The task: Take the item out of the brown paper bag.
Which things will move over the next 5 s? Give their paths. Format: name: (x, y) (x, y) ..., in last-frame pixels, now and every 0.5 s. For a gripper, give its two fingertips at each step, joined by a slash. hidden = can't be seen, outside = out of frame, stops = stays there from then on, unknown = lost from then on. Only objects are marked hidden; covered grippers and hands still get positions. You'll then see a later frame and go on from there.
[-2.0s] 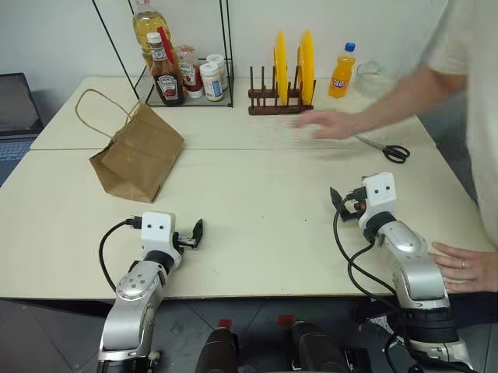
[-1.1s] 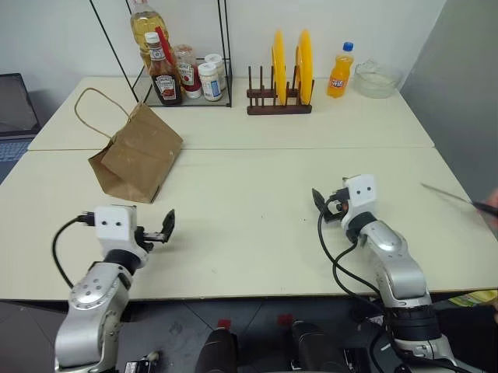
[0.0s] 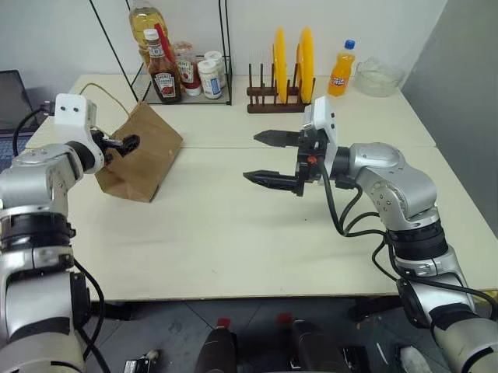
brown paper bag: (138, 152) (138, 152) (141, 153) (193, 152) (245, 169) (261, 164) (258, 165) (253, 166) (263, 174) (265, 215) (267, 215)
left gripper: (114, 131)/(139, 138) (111, 127)/(132, 131) (124, 137)/(128, 140) (183, 129)/(184, 133) (243, 143)/(244, 147) (261, 136)/(263, 148) (237, 147)/(243, 172) (182, 187)/(199, 212) (191, 229)/(216, 250) (205, 248)/(226, 274) (207, 263)/(224, 291)
right gripper: (253, 137)/(243, 174) (259, 130)/(247, 167) (262, 128)/(250, 166) (265, 134)/(253, 171) (310, 154)/(290, 185) (330, 166)/(302, 189) (315, 153)/(294, 178) (283, 126)/(273, 157) (274, 159)/(279, 194) (276, 210)/(291, 246) (288, 234)/(304, 276)

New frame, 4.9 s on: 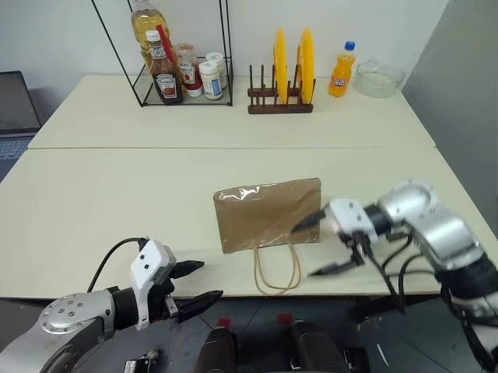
left gripper: (205, 263)/(223, 291) (215, 260)/(229, 291) (222, 266)/(234, 299) (233, 264)/(244, 296) (238, 261)/(248, 292) (238, 261)/(248, 291) (238, 260)/(249, 290) (239, 259)/(249, 289) (238, 259)/(249, 289) (221, 247)/(233, 276) (186, 212)/(205, 236)
right gripper: (290, 232)/(307, 275) (277, 245)/(292, 280) (272, 250)/(280, 274) (269, 224)/(272, 251) (269, 220)/(269, 248) (269, 229)/(272, 258) (269, 231)/(272, 260) (270, 231)/(273, 260) (272, 236)/(276, 264) (285, 238)/(288, 267) (322, 205)/(317, 232)

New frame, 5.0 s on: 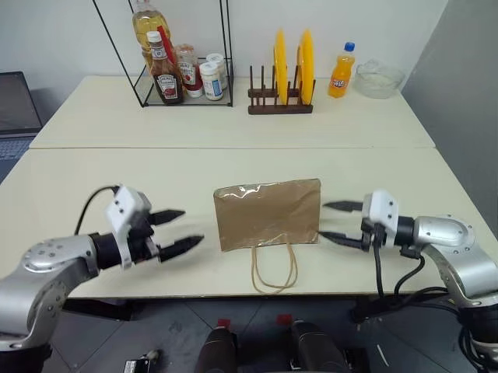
brown paper bag: (267, 215) (267, 215) (267, 215) (267, 215) (266, 209) (264, 203) (265, 202) (264, 203) (264, 202) (263, 196) (250, 184)
left gripper: (186, 212)/(205, 236) (170, 183)/(195, 202) (209, 235)/(226, 261) (222, 248)/(237, 277) (233, 256)/(248, 287) (246, 242)/(262, 269) (248, 247)/(263, 271) (248, 259)/(262, 281) (256, 254)/(271, 272) (260, 255)/(264, 261) (261, 256)/(263, 259)
right gripper: (322, 205)/(317, 232) (335, 186)/(321, 215) (309, 250)/(312, 266) (281, 253)/(285, 269) (276, 233)/(277, 238) (272, 222)/(271, 225) (270, 221)/(270, 224) (272, 220)/(272, 223) (269, 220)/(269, 223) (266, 201)/(266, 204) (263, 166)/(263, 170)

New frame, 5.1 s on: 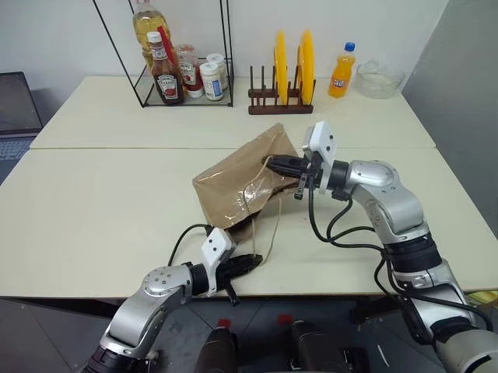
brown paper bag: (247, 182) (250, 186) (254, 190) (253, 193) (251, 194) (251, 195) (253, 197) (251, 194) (246, 198) (254, 200) (257, 199)
left gripper: (261, 256)/(263, 259) (259, 256)/(261, 260) (251, 256)/(252, 259) (249, 254)/(251, 257) (248, 254)/(250, 257) (248, 254)/(250, 257) (249, 254)/(250, 257) (242, 256)/(246, 263) (208, 245)/(219, 272) (189, 185)/(201, 204) (266, 211)/(268, 215)
right gripper: (263, 159)/(263, 162) (267, 161)/(267, 165) (269, 181)/(269, 185) (260, 178)/(257, 186) (250, 172)/(245, 186) (244, 160)/(241, 168) (239, 138)/(238, 141) (242, 121)/(241, 124) (234, 127)/(233, 130) (233, 136)/(233, 139) (240, 136)/(240, 139)

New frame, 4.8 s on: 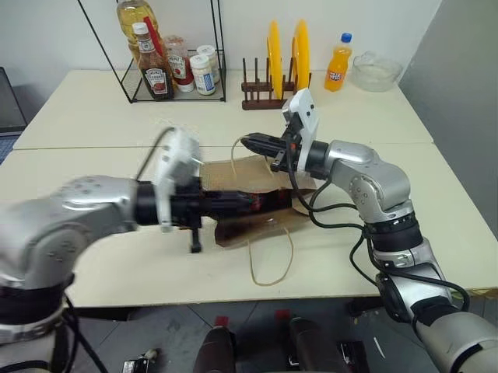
brown paper bag: (255, 200) (259, 197) (261, 197) (257, 196) (253, 194) (249, 191) (247, 188) (245, 184) (251, 192) stops
cola bottle with red label: (252, 201) (254, 200) (254, 199) (252, 198) (250, 198) (247, 196) (246, 194) (244, 192) (247, 198) (241, 193) (193, 140)
left gripper: (255, 198)/(257, 204) (282, 229)/(284, 233) (296, 236)/(297, 239) (281, 220)/(284, 229) (266, 205)/(271, 218) (252, 190)/(259, 207) (251, 186)/(258, 204) (251, 182)/(258, 200) (242, 192)/(249, 216) (233, 190)/(241, 216) (186, 141)/(202, 167)
right gripper: (240, 138)/(240, 141) (240, 134)/(240, 138) (241, 134)/(240, 138) (240, 135)/(240, 138) (240, 135)/(239, 138) (239, 135)/(239, 138) (239, 135)/(239, 138) (240, 135)/(240, 138) (243, 134)/(242, 137) (249, 136)/(249, 139) (256, 139)/(255, 143)

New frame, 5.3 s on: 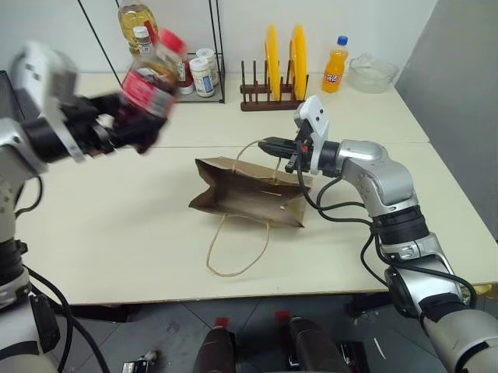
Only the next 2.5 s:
brown paper bag: (251, 192) (253, 192) (254, 192) (256, 191) (262, 180) (267, 180)
cola bottle with red label: (149, 90) (113, 110) (121, 152) (127, 186) (126, 186) (131, 186)
left gripper: (143, 96)/(166, 120) (104, 101)/(132, 121) (105, 125)/(134, 143) (118, 147)/(147, 166) (177, 165)/(202, 195) (157, 173)/(187, 194)
right gripper: (258, 141)/(258, 145) (259, 143)/(259, 146) (260, 144)/(260, 147) (264, 140)/(263, 144) (279, 113)/(274, 123) (345, 72)/(318, 93)

